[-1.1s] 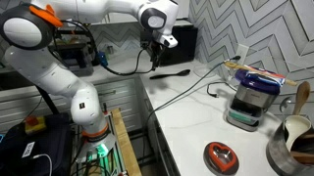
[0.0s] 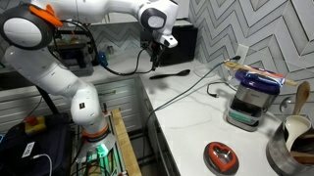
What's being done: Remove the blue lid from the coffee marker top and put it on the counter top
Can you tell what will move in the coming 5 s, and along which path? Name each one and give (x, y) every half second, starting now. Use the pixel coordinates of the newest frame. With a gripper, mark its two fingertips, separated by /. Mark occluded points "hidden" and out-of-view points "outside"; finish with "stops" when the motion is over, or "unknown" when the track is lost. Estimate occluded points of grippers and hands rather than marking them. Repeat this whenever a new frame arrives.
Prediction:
gripper: (153, 71)/(152, 63) (162, 69)/(162, 60) (187, 65)/(190, 56) (223, 70)/(224, 62) (225, 74)/(226, 66) (226, 87)/(226, 78) (232, 86)/(233, 75) (242, 87)/(246, 73) (247, 93)/(249, 84) (250, 89)/(253, 77) (251, 90)/(254, 81)

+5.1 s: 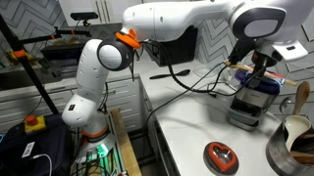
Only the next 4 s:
blue plastic lid: (258, 78) (259, 77) (258, 72) (247, 65) (235, 58) (224, 53) (211, 77) (198, 100) (189, 117)
long wooden spoon: (259, 73) (259, 72) (258, 69) (251, 78) (243, 86) (236, 93) hidden hidden hidden
gripper: (251, 90)/(254, 81) (253, 85)/(254, 82) (256, 77)/(257, 76) (258, 73)/(258, 72) (250, 58)/(250, 56) (228, 60)/(227, 59) (214, 85)/(214, 83) (199, 103)/(199, 101) (180, 126)/(182, 121)

